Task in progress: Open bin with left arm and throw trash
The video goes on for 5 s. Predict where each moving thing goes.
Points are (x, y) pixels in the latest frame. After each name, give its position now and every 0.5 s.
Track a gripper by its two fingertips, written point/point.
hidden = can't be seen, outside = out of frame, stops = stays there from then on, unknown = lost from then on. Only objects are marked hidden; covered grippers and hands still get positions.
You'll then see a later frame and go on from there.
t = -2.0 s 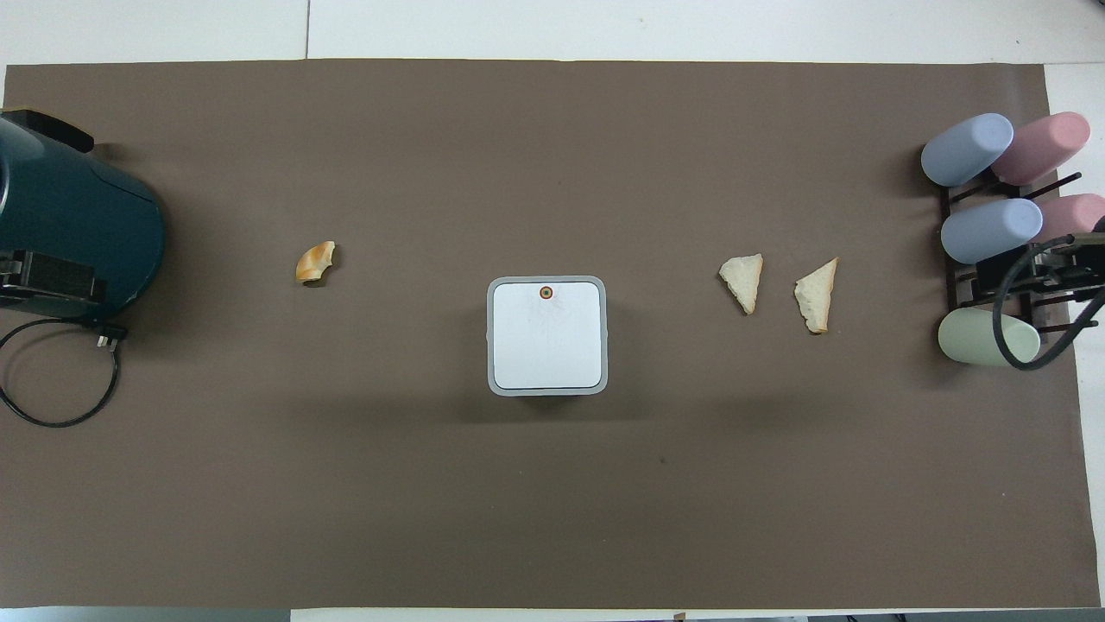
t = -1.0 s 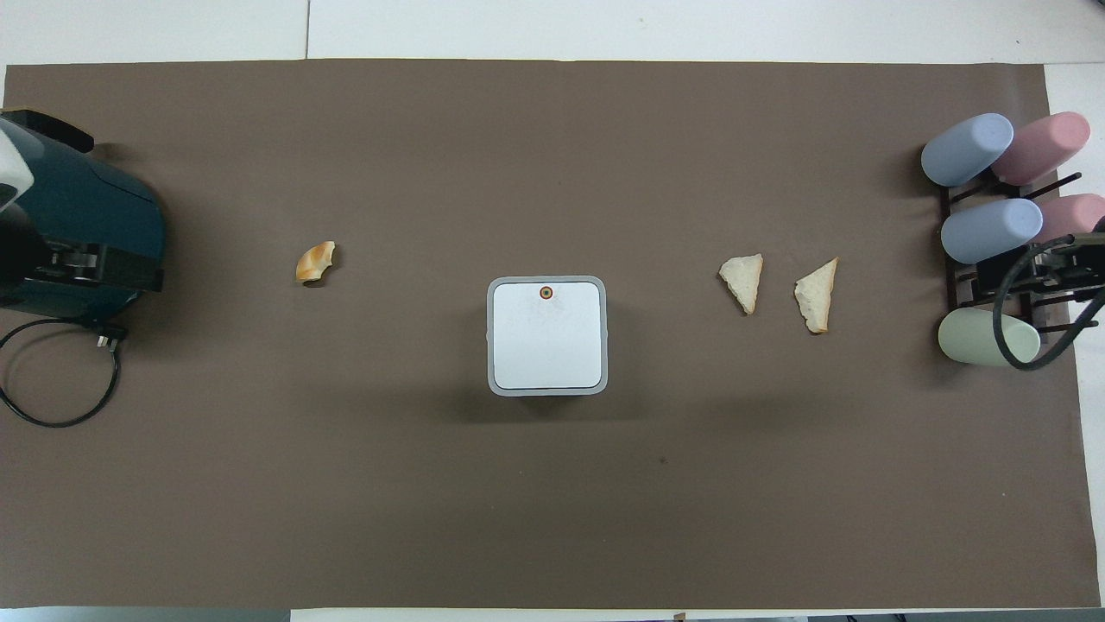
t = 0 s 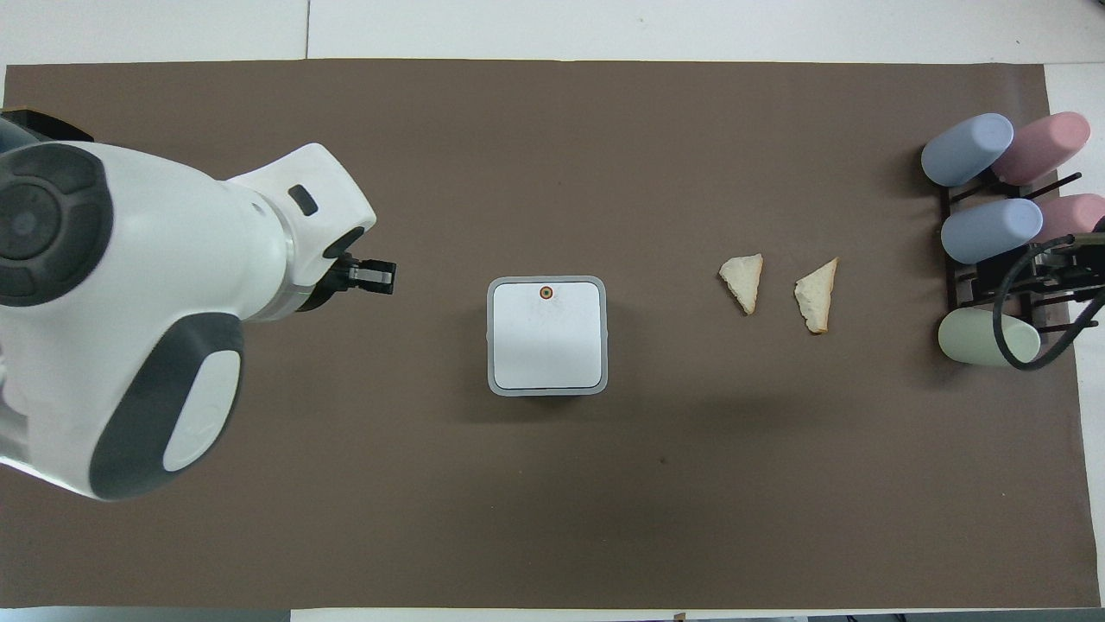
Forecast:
white bin lid: (547, 335) (547, 335) (547, 335) (547, 335) (547, 335) (547, 342) (546, 377) stops
robot's left gripper: (436, 273)/(435, 273) (531, 274)/(530, 274) (550, 284)/(549, 284) (548, 288)/(547, 288) (548, 289)/(548, 289) (522, 312)/(521, 312) (413, 360)/(412, 360) (325, 327)/(271, 328) (218, 282)/(138, 284) (230, 249)/(155, 251) (304, 236)/(239, 230)
robot's right gripper: (1077, 290)/(981, 291) (1077, 290)/(981, 291) (1077, 290)/(981, 291) (1077, 290)/(981, 291) (1077, 290)/(981, 291) (1097, 291)/(1000, 289) (970, 257)/(890, 259) (864, 269)/(798, 274) (857, 287)/(795, 296) (846, 304)/(794, 315) (834, 307)/(802, 315)

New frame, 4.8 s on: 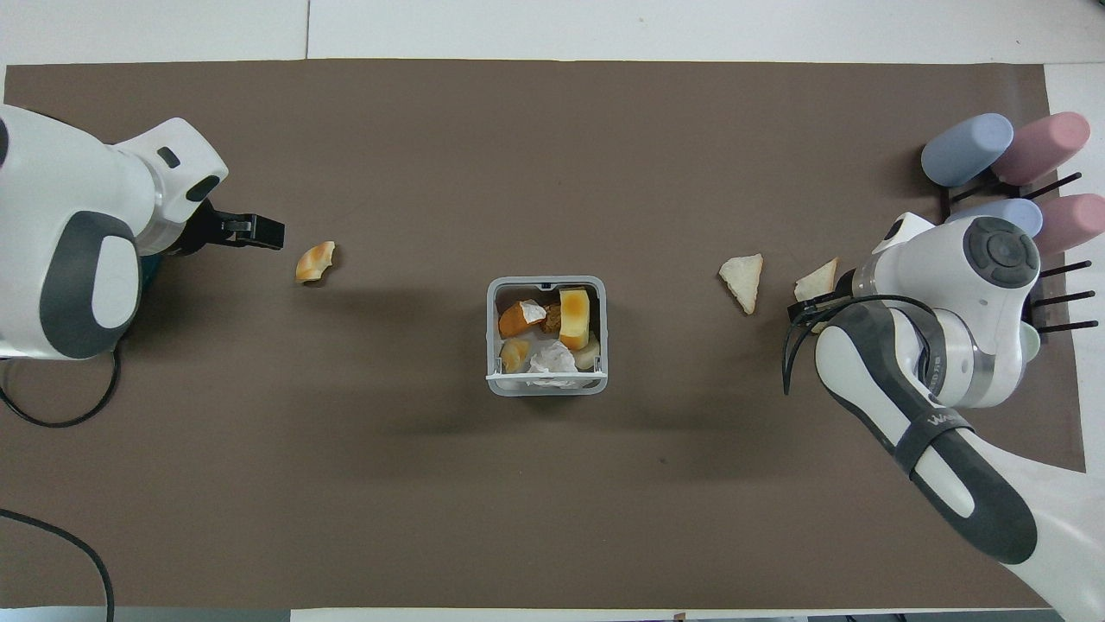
golden crust bread piece: (316, 263) (316, 263) (316, 262) (313, 258) (268, 255) (223, 265) (219, 276) (254, 276) (323, 266) hidden (538, 336)
long triangular bread piece: (817, 295) (825, 272) (821, 248) (648, 208) (546, 246) (522, 286) (524, 305) (523, 318) stops
robot's left gripper: (275, 237)/(205, 233) (329, 246)/(267, 239) (332, 266)/(297, 262) (314, 261)/(307, 261) (264, 259)/(259, 259) (214, 276)/(208, 275) (216, 282)/(210, 281) (239, 283)/(233, 282) (343, 274)/(336, 274) (486, 290)/(480, 290) (544, 325)/(530, 323)
robot's right gripper: (839, 306)/(795, 316) (826, 308)/(814, 311) (827, 267)/(820, 269) (650, 235)/(642, 237) (536, 271)/(528, 273) (525, 309)/(517, 310) (533, 334)/(525, 333) (564, 322)/(514, 314) (605, 280)/(534, 268) (746, 218)/(679, 227) (768, 285)/(712, 298)

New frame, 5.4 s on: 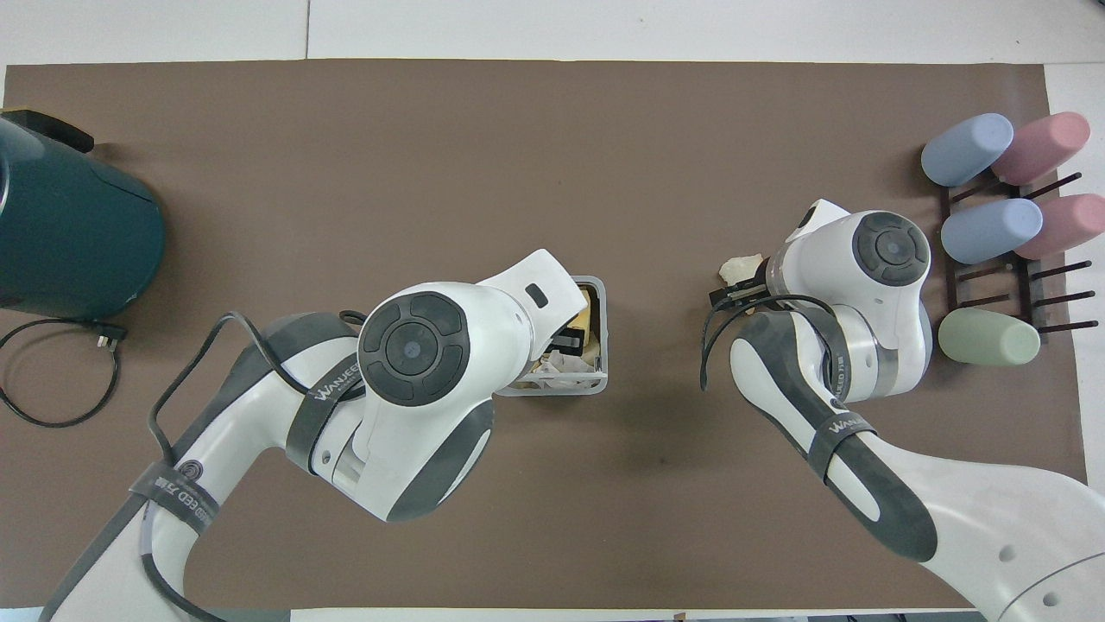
golden crust bread piece: (556, 351) hidden hidden (528, 351) stops
short triangular bread piece: (742, 282) (742, 280) (745, 275) (725, 258) (641, 244) (563, 268) (528, 285) hidden (539, 354) stops
robot's left gripper: (565, 332)/(505, 325) (570, 333)/(498, 327) (603, 335)/(530, 333) (437, 294)/(361, 299) (309, 272)/(228, 277) (191, 267)/(104, 269) (108, 270)/(16, 276) (87, 261)/outside (94, 259)/outside (82, 268)/outside (78, 276)/outside
robot's right gripper: (771, 286)/(721, 300) (759, 286)/(737, 292) (752, 282)/(739, 285) (759, 268)/(751, 270) (618, 262)/(608, 262) (538, 293)/(526, 292) (545, 311)/(510, 305) (560, 307)/(506, 297) (740, 219)/(667, 209) (993, 228)/(906, 225) (1061, 283)/(968, 284)

